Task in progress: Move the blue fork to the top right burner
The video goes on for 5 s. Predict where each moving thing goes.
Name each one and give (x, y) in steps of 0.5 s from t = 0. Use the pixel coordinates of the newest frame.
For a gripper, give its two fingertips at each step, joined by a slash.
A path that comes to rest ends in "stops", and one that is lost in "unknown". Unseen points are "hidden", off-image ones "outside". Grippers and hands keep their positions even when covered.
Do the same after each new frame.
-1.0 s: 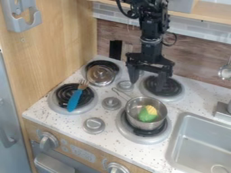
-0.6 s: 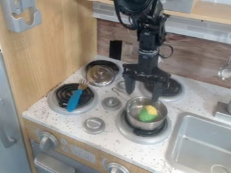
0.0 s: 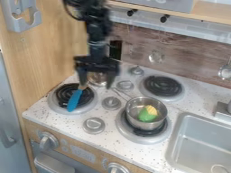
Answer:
blue-handled fork: (77, 96) (77, 96) (77, 96) (77, 96) (78, 95) (85, 86) (117, 73) (138, 77) (159, 81) (160, 88) (162, 90)
black robot gripper: (83, 86)/(109, 88) (73, 88)/(96, 91) (70, 93)/(91, 96) (70, 97)/(88, 99) (75, 93)/(87, 95) (83, 83)/(93, 85) (114, 70)/(124, 73) (135, 74)/(145, 77) (157, 78)/(166, 82) (154, 85)/(169, 90) (151, 87)/(171, 92)

